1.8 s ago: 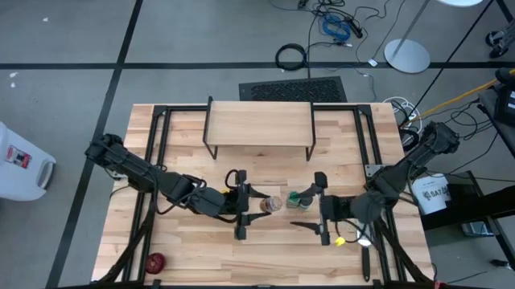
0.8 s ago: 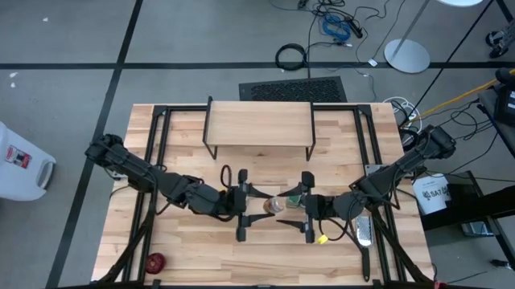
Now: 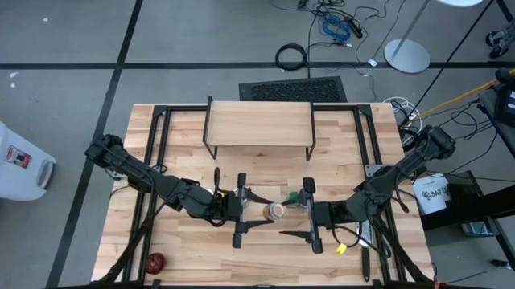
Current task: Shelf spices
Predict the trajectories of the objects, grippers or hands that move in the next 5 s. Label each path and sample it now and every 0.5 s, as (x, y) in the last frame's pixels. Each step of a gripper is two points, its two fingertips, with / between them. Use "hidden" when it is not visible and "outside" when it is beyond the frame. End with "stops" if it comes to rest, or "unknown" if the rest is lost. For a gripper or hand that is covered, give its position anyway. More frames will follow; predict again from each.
robot's left gripper: (275, 204)/(274, 221) (276, 205)/(275, 221) (276, 204)/(275, 221) (275, 207)/(274, 223) (275, 207)/(274, 223) (275, 206)/(274, 223) (275, 206)/(274, 223) (275, 206)/(274, 223) (273, 203)/(273, 227) (267, 206)/(266, 230) (256, 201)/(256, 226)
robot's right gripper: (280, 230)/(277, 205) (273, 227)/(272, 205) (273, 222)/(272, 201) stops

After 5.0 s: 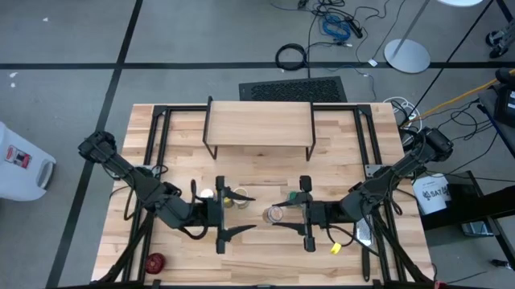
robot's left gripper: (256, 201)/(256, 226) (264, 201)/(264, 226) (267, 199)/(268, 223) (271, 198)/(272, 222) (274, 199)/(275, 222) (274, 199)/(275, 222) (275, 202)/(275, 217) stops
robot's right gripper: (273, 220)/(272, 207) (269, 219)/(269, 206) (269, 219)/(269, 206) (269, 219)/(269, 206) (269, 218)/(269, 205) (269, 218)/(269, 205) (269, 218)/(269, 205) (269, 219)/(269, 204) (269, 219)/(269, 201) (269, 216)/(270, 197) (269, 213)/(271, 194)

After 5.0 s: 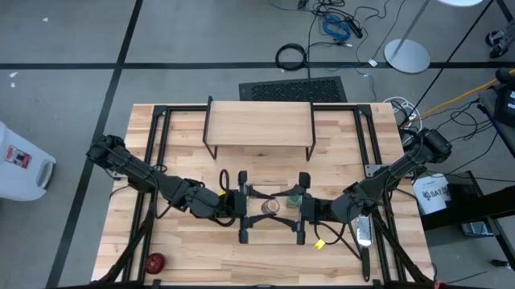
pink salt jar: (270, 207) (271, 203) (264, 182) (239, 150) (225, 132) (223, 129) (220, 127) stops
robot's left gripper: (275, 201)/(276, 215) (276, 198)/(276, 213) (271, 176)/(273, 190) (242, 141)/(245, 153) (226, 122)/(231, 132) (225, 122)/(228, 132) (222, 124)/(226, 133) (220, 117)/(224, 125) (222, 119)/(226, 127) (224, 122)/(227, 130) (223, 121)/(228, 131)
robot's right gripper: (269, 213)/(271, 194) (273, 217)/(275, 191) (293, 228)/(291, 201) (296, 233)/(293, 205) stops

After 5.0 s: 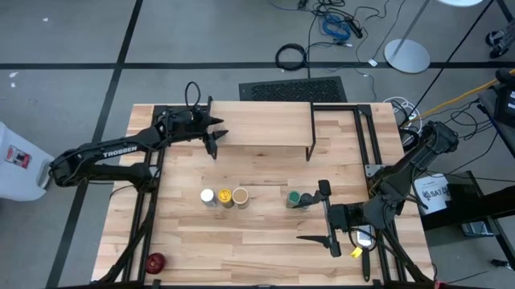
robot's left gripper: (223, 121)/(228, 131) (223, 119)/(227, 129) (222, 119)/(227, 129) (217, 121)/(222, 131) (217, 121)/(222, 132) (218, 122)/(223, 135) (225, 161)/(226, 176) (228, 172)/(228, 189) stops
robot's right gripper: (297, 236)/(293, 208) (297, 236)/(293, 208) (297, 236)/(293, 208) (297, 236)/(293, 208) (297, 236)/(293, 208) (298, 236)/(294, 209) (298, 225)/(300, 203) (306, 213)/(310, 194) (305, 208)/(309, 190) (304, 207)/(307, 190) (305, 205)/(308, 195)

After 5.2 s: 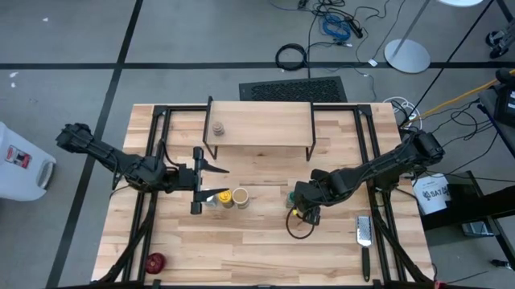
black-lidded spice jar: hidden hidden hidden (286, 205) (284, 205) (281, 204) (279, 204) (279, 204) (280, 202) (282, 202) (273, 205)
robot's left gripper: (230, 173)/(229, 190) (238, 175)/(238, 190) (267, 186)/(266, 205) (281, 187)/(281, 205) (279, 188)/(280, 206) (281, 192)/(281, 210) (285, 194)/(284, 213) (285, 196)/(284, 210) (286, 196)/(285, 209) (287, 199)/(285, 213) (280, 202)/(275, 217)
robot's right gripper: (305, 206)/(308, 196) (305, 208)/(307, 197) (300, 205)/(302, 194) (291, 207)/(292, 195) (288, 208)/(289, 196) (285, 206)/(286, 194) (284, 206)/(285, 194) (284, 206)/(285, 194) (284, 204)/(285, 189) (296, 195)/(297, 173) (300, 220)/(303, 199)

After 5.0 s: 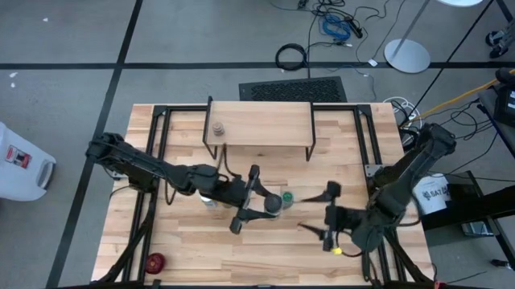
robot's left gripper: (280, 202)/(275, 217) (283, 204)/(278, 220) (285, 201)/(282, 217) (287, 201)/(285, 217) (288, 200)/(284, 217) (287, 196)/(284, 217) (278, 188)/(275, 210) (276, 184)/(271, 207) (289, 194)/(285, 214) (289, 193)/(284, 214) (284, 196)/(279, 216)
robot's right gripper: (300, 220)/(303, 199) (285, 226)/(285, 204) (280, 225)/(280, 203) (277, 220)/(277, 200) (277, 216)/(277, 203) stops

